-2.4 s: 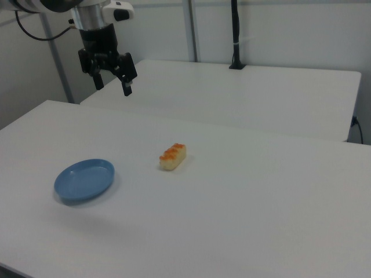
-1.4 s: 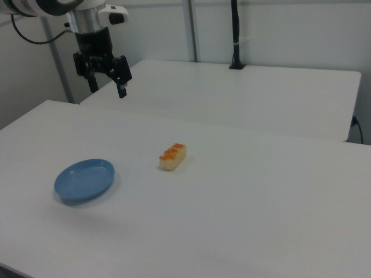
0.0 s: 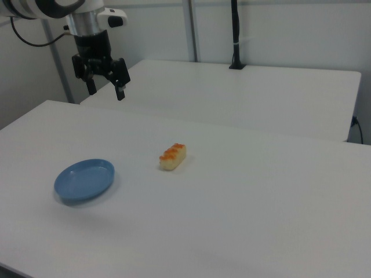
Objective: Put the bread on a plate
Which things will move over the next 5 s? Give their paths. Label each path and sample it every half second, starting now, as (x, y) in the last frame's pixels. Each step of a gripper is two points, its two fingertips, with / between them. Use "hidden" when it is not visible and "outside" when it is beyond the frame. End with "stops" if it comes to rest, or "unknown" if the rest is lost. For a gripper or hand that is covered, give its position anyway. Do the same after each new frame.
gripper: (122, 99)/(96, 95) (122, 99)/(96, 95) (123, 99)/(97, 94) (137, 97)/(113, 92) (156, 119)/(134, 113) (160, 131)/(139, 125) (167, 137)/(147, 133) (173, 143)/(153, 140) (178, 152)/(159, 149) (182, 156)/(163, 153) (182, 163)/(167, 160)

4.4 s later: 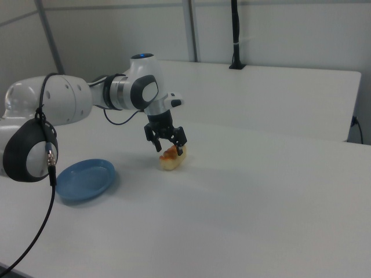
bread with orange top: (173, 157) (173, 155) (173, 152) (139, 119) (114, 124) (94, 145) (80, 161) (80, 169) (80, 176) (81, 180) (81, 180)
gripper: (181, 156)/(162, 152) (183, 162)/(167, 160) (178, 160)/(172, 159) (147, 121)/(141, 120) (92, 123)/(85, 122) (83, 156)/(77, 155) (82, 166)/(77, 164) (81, 177)/(75, 175) (87, 179)/(73, 173) (95, 158)/(79, 152) (116, 111)/(95, 108)

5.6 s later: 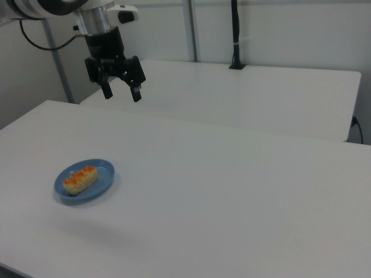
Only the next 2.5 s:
gripper: (139, 100)/(112, 98) (138, 97)/(111, 95) (147, 101)/(119, 96) (146, 99)/(118, 94) (145, 99)/(117, 94) (146, 92)/(121, 86)

